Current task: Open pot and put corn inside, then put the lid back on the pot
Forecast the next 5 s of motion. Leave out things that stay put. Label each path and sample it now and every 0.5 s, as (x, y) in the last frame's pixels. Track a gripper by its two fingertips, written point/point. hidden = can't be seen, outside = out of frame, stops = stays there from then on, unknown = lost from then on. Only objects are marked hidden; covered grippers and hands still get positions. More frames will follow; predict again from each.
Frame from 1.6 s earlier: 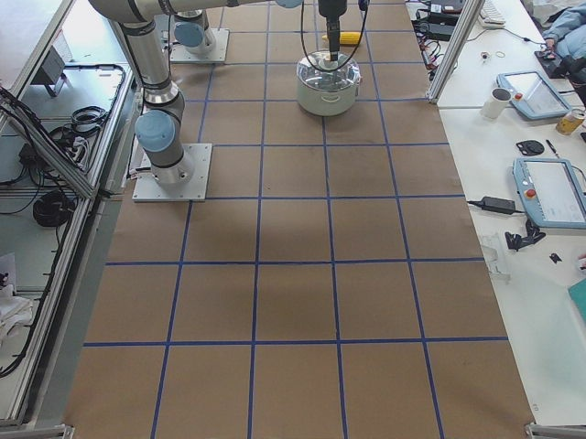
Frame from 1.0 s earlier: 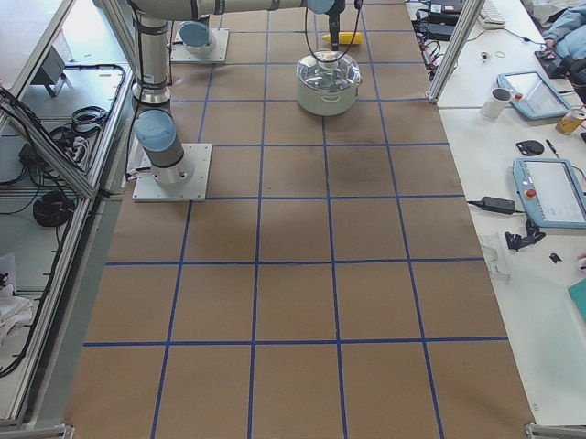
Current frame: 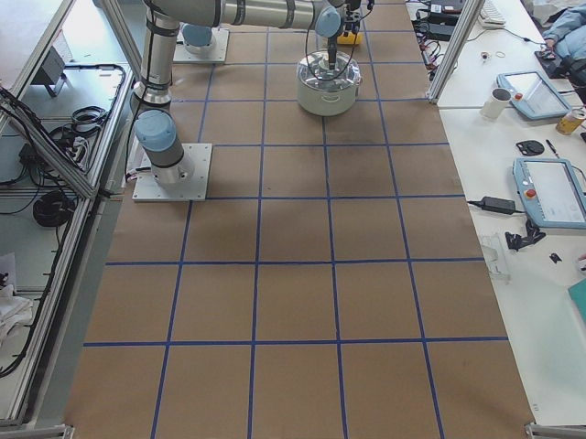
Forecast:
glass pot lid: (328, 70) (328, 69) (329, 68) (337, 65) (344, 70) (345, 92) (347, 113) (348, 126) (347, 125) (345, 125) (343, 109)
yellow corn cob: (342, 38) (342, 37) (342, 36) (345, 23) (346, 18) (341, 33) (336, 49) (332, 62) (330, 71) (328, 81) (327, 83)
robot's left gripper: (343, 25)/(343, 36) (341, 30)/(342, 41) (340, 35)/(341, 40) (342, 26)/(344, 31) (346, 15)/(348, 19) (346, 29)/(347, 32) (336, 48)/(337, 52) (329, 67)/(330, 71) (327, 76)/(328, 80) (328, 68)/(331, 77) (325, 48)/(327, 60)
robot's right gripper: (332, 56)/(332, 70) (332, 60)/(331, 70) (333, 60)/(332, 68) (339, 45)/(340, 53) (351, 60)/(352, 69) (357, 94)/(359, 105) (356, 111)/(358, 123) (354, 113)/(356, 124) (352, 112)/(355, 124) (352, 111)/(354, 123) (352, 104)/(354, 115)

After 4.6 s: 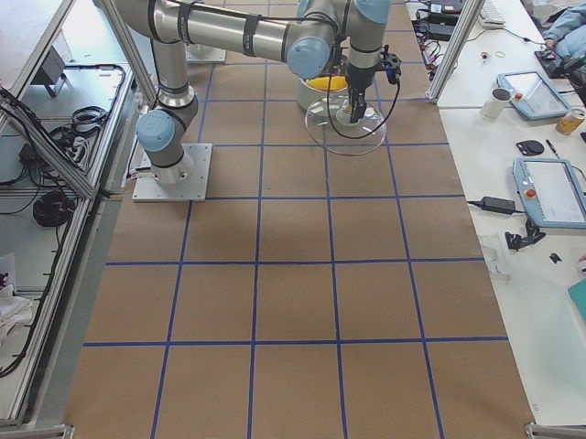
glass pot lid: (345, 124) (342, 103) (340, 82) (335, 76) (331, 70) (327, 65) (327, 67) stops
robot's left gripper: (327, 62)/(330, 73) (326, 40)/(328, 51) outside/(333, 8) outside outside outside outside outside outside outside outside
robot's right gripper: (352, 111)/(354, 122) (352, 97)/(354, 108) (344, 67)/(345, 76) (335, 48)/(335, 57) (332, 50)/(331, 58) (331, 55)/(330, 63) (331, 58)/(330, 65) stops

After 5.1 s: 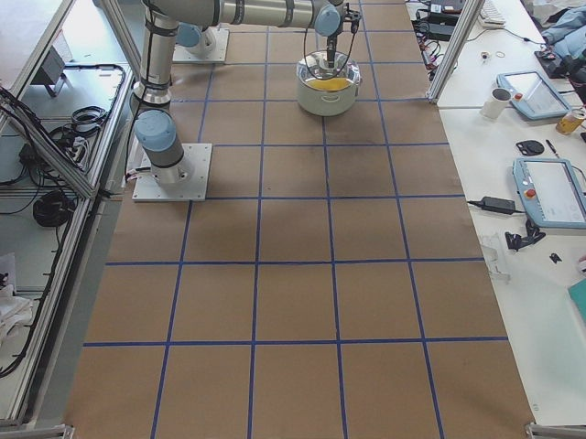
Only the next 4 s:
robot's right gripper: (332, 60)/(331, 67) (336, 51)/(334, 66) (339, 45)/(341, 61) (326, 47)/(332, 64) (323, 50)/(328, 68) stops

